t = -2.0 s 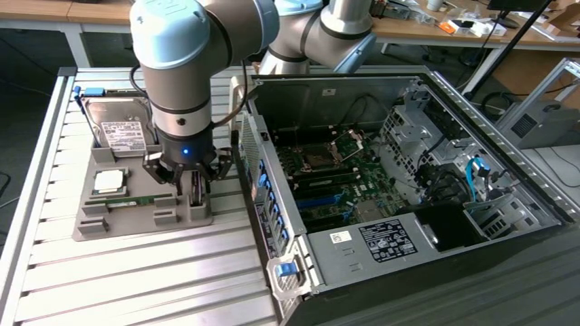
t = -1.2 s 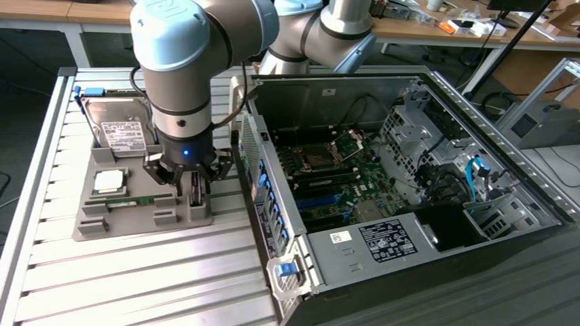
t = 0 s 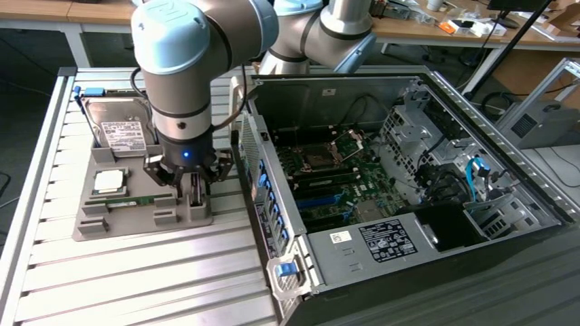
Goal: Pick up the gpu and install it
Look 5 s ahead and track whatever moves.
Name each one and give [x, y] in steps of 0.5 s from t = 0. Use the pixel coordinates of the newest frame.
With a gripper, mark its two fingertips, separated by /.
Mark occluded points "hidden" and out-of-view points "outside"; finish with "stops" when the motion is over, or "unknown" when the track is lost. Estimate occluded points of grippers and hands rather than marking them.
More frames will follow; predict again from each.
gripper: [205, 190]/[180, 192] [205, 191]/[180, 193] [205, 191]/[181, 193] [206, 192]/[181, 194] [206, 190]/[180, 192] [205, 170]/[179, 171] [204, 163]/[178, 164] [204, 163]/[179, 164] [197, 164]/[186, 165] stops

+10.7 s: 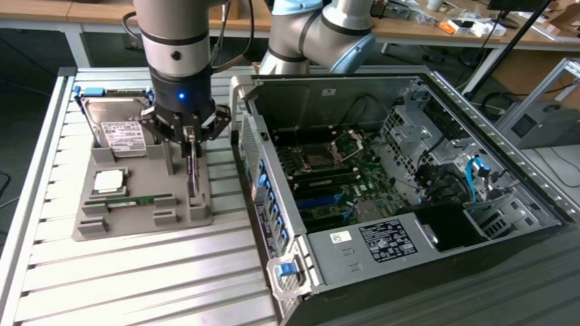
graphics card: [193, 167] [193, 166] [193, 165] [193, 164] [193, 163] [193, 162] [192, 161] [192, 160] [192, 158] stops
gripper: [196, 152]/[185, 153] [196, 151]/[185, 152] [196, 150]/[185, 151] [196, 149]/[185, 150] [195, 148]/[185, 149] [195, 147]/[185, 147] [195, 146]/[185, 146] [195, 145]/[185, 146] [195, 143]/[185, 144] stops

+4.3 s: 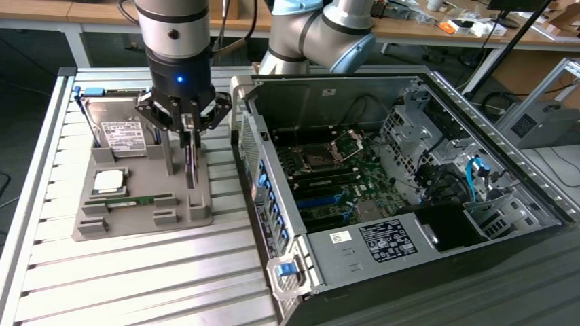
graphics card: [192, 157] [192, 155] [192, 154] [191, 152] [191, 151] [191, 149] [191, 148] [191, 146] [190, 144] stops
gripper: [195, 142]/[184, 143] [195, 140]/[184, 141] [195, 139]/[184, 139] [195, 137]/[184, 138] [195, 136]/[184, 136] [195, 134]/[184, 134] [194, 132]/[183, 133] [194, 131]/[183, 131] stops

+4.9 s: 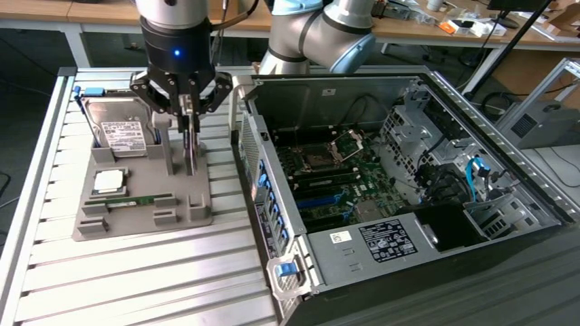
graphics card: [190, 141] [190, 140] [190, 138] [189, 137] [189, 135] [189, 133] [189, 131] [189, 129] [188, 127] stops
gripper: [194, 127]/[183, 127] [194, 125]/[183, 126] [194, 124]/[183, 124] [194, 122]/[182, 122] [194, 120]/[182, 120] [194, 118]/[182, 118] [194, 117]/[182, 117] [193, 115]/[182, 115] [193, 113]/[181, 113] stops

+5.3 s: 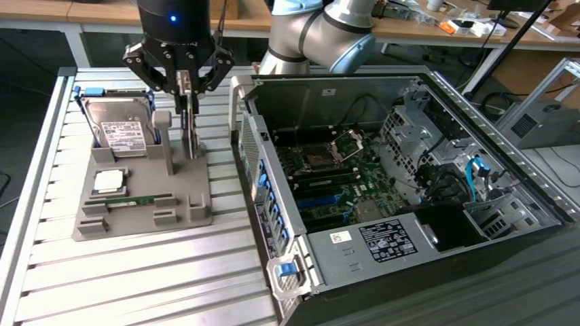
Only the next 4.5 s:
graphics card: [188, 122] [188, 120] [188, 119] [188, 117] [188, 114] [187, 112] [187, 110] stops
gripper: [193, 108]/[181, 108] [193, 106]/[181, 106] [193, 105]/[181, 105] [193, 103]/[180, 103] [193, 101]/[180, 101] [192, 99]/[180, 99] [192, 97]/[180, 97] stops

